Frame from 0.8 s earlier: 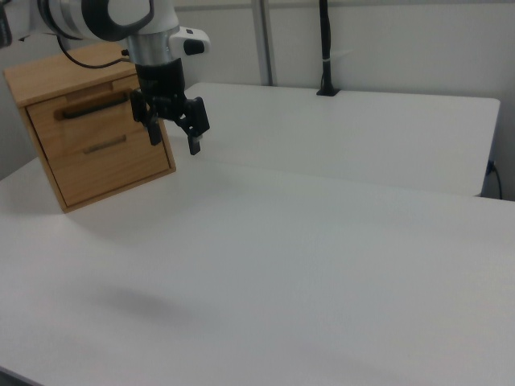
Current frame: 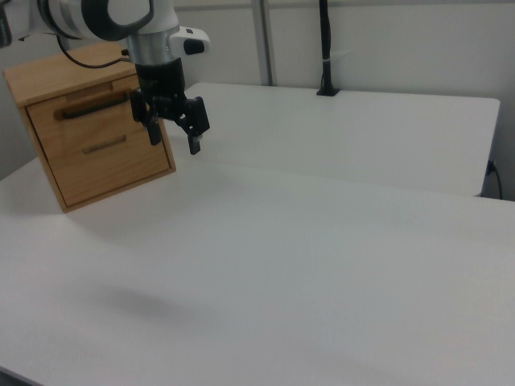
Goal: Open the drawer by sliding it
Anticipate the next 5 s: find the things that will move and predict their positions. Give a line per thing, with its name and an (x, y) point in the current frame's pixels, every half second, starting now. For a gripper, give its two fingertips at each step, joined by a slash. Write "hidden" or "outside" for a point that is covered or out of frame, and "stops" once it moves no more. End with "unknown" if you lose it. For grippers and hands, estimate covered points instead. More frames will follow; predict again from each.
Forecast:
wooden drawer with black handle: (81, 102) (81, 102) (81, 102) (81, 102) (81, 102) (81, 102) (81, 102) (82, 102) (82, 103) (83, 104) (95, 114)
robot gripper: (156, 143)/(196, 153) (143, 129)/(179, 145) (129, 115)/(162, 138) (117, 107)/(143, 132) (106, 104)/(122, 126) (96, 102)/(107, 122) (89, 102)/(99, 121) (89, 104)/(98, 120) (90, 106)/(97, 118) (92, 109)/(97, 118) (105, 119)/(112, 129)

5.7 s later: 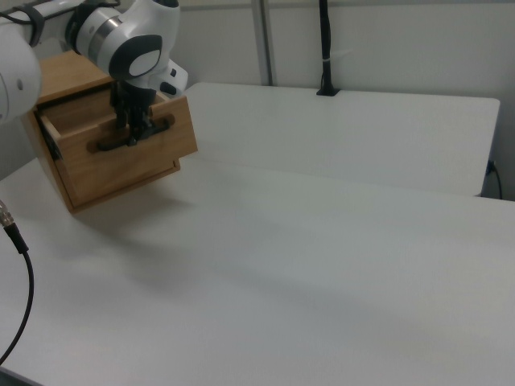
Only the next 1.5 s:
robot gripper: (124, 133)/(132, 145) (130, 126)/(148, 143) (135, 119)/(163, 142) (143, 126)/(181, 140)

